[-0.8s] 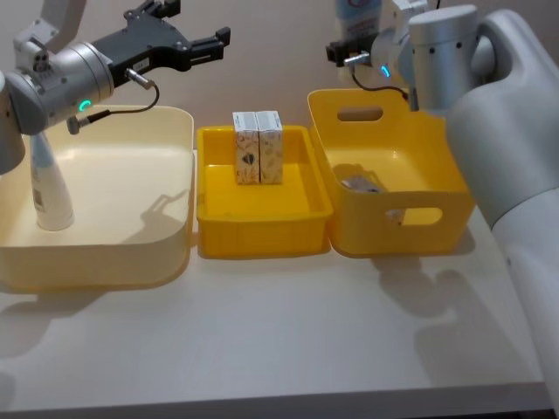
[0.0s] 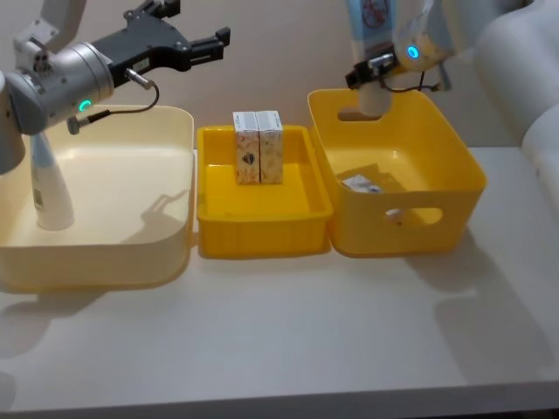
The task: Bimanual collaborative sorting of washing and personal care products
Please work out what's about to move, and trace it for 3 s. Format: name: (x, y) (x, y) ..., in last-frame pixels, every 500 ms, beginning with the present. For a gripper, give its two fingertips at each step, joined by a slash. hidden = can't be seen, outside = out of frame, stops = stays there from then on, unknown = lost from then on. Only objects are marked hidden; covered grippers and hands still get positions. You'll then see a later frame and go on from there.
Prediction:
blue and white cleanser tube: (372, 45) (378, 94) (383, 142) (385, 179) (396, 185) (404, 190) (404, 190)
robot's right gripper: (356, 83)/(384, 73) (371, 93)/(399, 84) (370, 98)/(414, 84) (372, 99)/(418, 85) stops

